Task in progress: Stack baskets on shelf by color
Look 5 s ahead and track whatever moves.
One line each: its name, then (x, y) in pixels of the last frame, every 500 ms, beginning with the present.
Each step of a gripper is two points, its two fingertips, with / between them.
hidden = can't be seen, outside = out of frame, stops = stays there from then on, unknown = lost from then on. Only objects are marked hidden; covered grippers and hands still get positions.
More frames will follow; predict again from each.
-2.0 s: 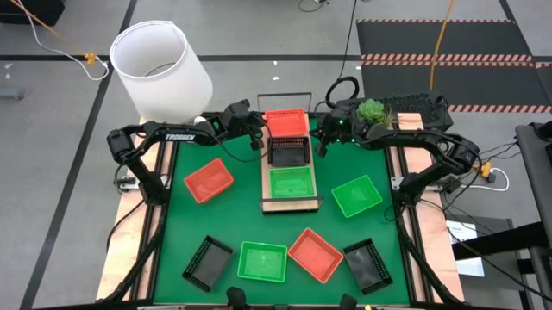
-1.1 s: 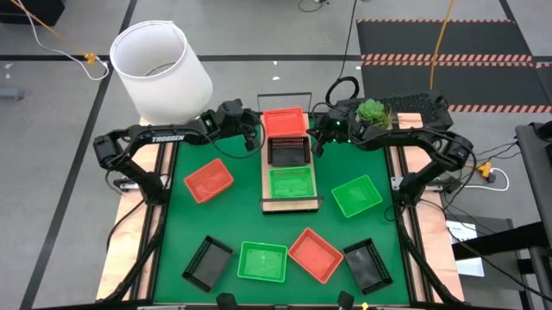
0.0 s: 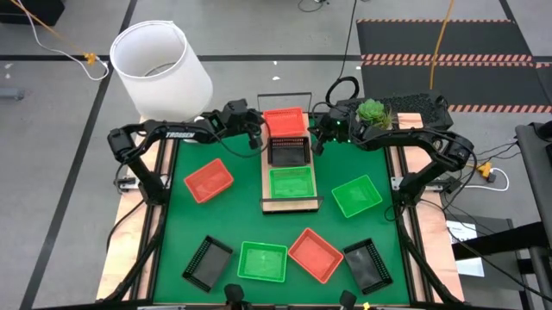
robot's left gripper: (265, 122)/(265, 122) (263, 122)/(263, 122) (266, 121)/(266, 122) (262, 120)/(262, 120) (260, 138)/(260, 139) (265, 154)/(265, 154) stops
robot's right gripper: (308, 128)/(308, 128) (307, 128)/(307, 128) (309, 127)/(309, 127) (309, 127)/(309, 127) (316, 135)/(316, 135) (312, 144)/(312, 144) stops

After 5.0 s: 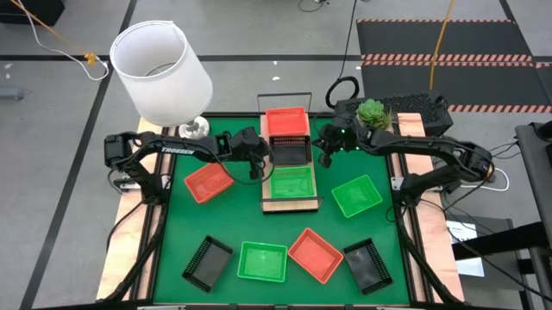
green plastic basket: (356, 195) (356, 195) (356, 195) (356, 195) (356, 195) (356, 195) (356, 195) (356, 195) (356, 195) (357, 192) (350, 172)
robot's left gripper: (268, 153)/(269, 154) (265, 155)/(265, 156) (263, 157)/(263, 158) (263, 157)/(263, 158) (258, 164)/(258, 165) (247, 169)/(248, 170) (244, 170)/(244, 171) (241, 175)/(241, 176) (242, 176)/(242, 177) (243, 175)/(243, 176) (247, 175)/(247, 176)
robot's right gripper: (311, 142)/(311, 142) (315, 142)/(315, 142) (314, 144)/(314, 144) (310, 144)/(310, 144) (316, 150)/(316, 150) (325, 158)/(325, 158) (347, 185)/(348, 183) (358, 210)/(358, 202) (364, 210)/(365, 204) (360, 208)/(360, 208) (354, 184)/(354, 184)

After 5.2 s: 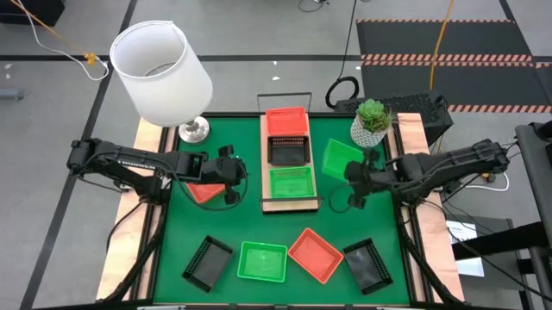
green plastic basket: (344, 161) (318, 162) (297, 165) (292, 174) (292, 177) (292, 177) (292, 183) stops
robot's right gripper: (346, 175)/(346, 174) (316, 170)/(316, 169) (302, 180)/(302, 179) (300, 188)/(300, 187) (300, 189)/(300, 188) (299, 188)/(299, 186) (300, 190)/(299, 184) (304, 191)/(303, 189) (304, 190)/(303, 187) (310, 186)/(310, 182) (318, 193)/(318, 190)

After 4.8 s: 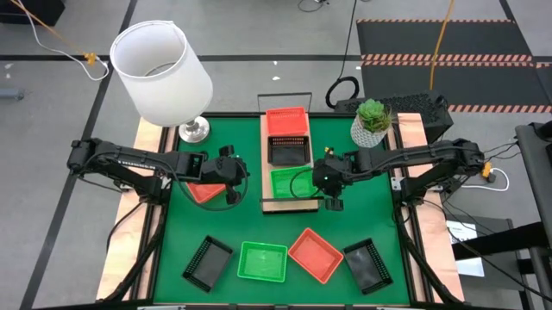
black plastic basket: (208, 263) (208, 263) (208, 263) (208, 263) (208, 263) (208, 262) (209, 256) (210, 249) (212, 232) (224, 176) (259, 142)
robot's left gripper: (250, 174)/(250, 175) (250, 174)/(250, 175) (245, 178)/(245, 179) (223, 228)/(223, 229) (200, 243)/(205, 252) (194, 251)/(200, 257) (194, 249)/(200, 254) (199, 247)/(199, 247) (207, 224)/(208, 224) (211, 164)/(211, 164) (252, 132)/(252, 132)
robot's right gripper: (321, 190)/(321, 187) (317, 194)/(317, 191) (321, 189)/(321, 186) (341, 169)/(342, 166) (340, 167)/(341, 164) (339, 174)/(339, 171) (334, 175)/(334, 172) (333, 175)/(334, 172) (333, 175)/(334, 172) (333, 172)/(333, 169) (340, 167)/(340, 164)

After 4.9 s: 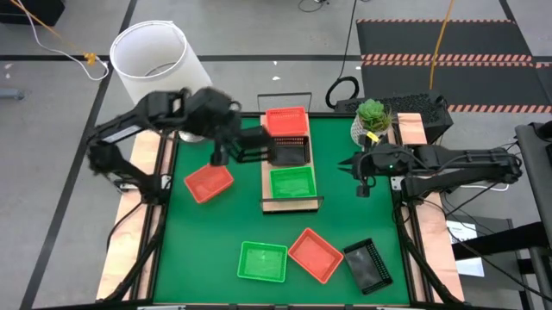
black plastic basket: (253, 145) (285, 133) (284, 142) (284, 148) (283, 151) stops
robot's left gripper: (244, 138)/(244, 138) (277, 121)/(277, 121) (281, 130)/(281, 130) (282, 134)/(282, 134) (282, 136)/(282, 136) (284, 132)/(284, 135) (281, 148)/(281, 148) (270, 153)/(270, 154) (253, 157)/(253, 157) (253, 161)/(253, 162) (262, 162)/(262, 162)
robot's right gripper: (338, 168)/(338, 164) (343, 168)/(343, 165) (343, 168)/(343, 165) (343, 168)/(343, 165) (343, 169)/(343, 165) (343, 169)/(343, 165) (342, 172)/(342, 169) (340, 175)/(340, 172) (338, 179)/(338, 175) (333, 175)/(333, 172) (328, 173)/(328, 169)

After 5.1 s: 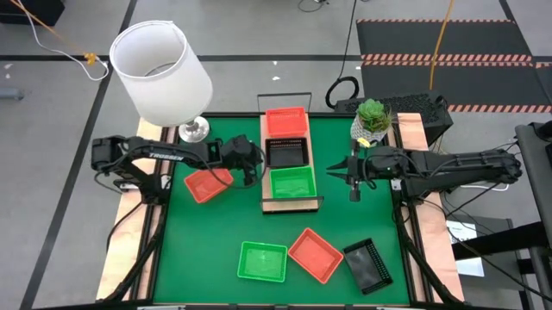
robot's left gripper: (263, 162)/(263, 162) (267, 163)/(268, 163) (258, 159)/(258, 159) (254, 167)/(254, 167) (254, 170)/(254, 170) (253, 170)/(253, 171) (253, 170)/(253, 171) (247, 175)/(247, 175) (221, 195)/(221, 195) (210, 198)/(211, 199) (216, 199)/(217, 200)
robot's right gripper: (327, 173)/(327, 169) (319, 174)/(319, 171) (318, 157)/(318, 154) (311, 155)/(311, 155) (310, 153)/(310, 153) (315, 149)/(315, 149) (310, 153)/(310, 153) (321, 162)/(321, 162) (317, 183)/(317, 183) (314, 188)/(314, 188) (317, 188)/(317, 188)

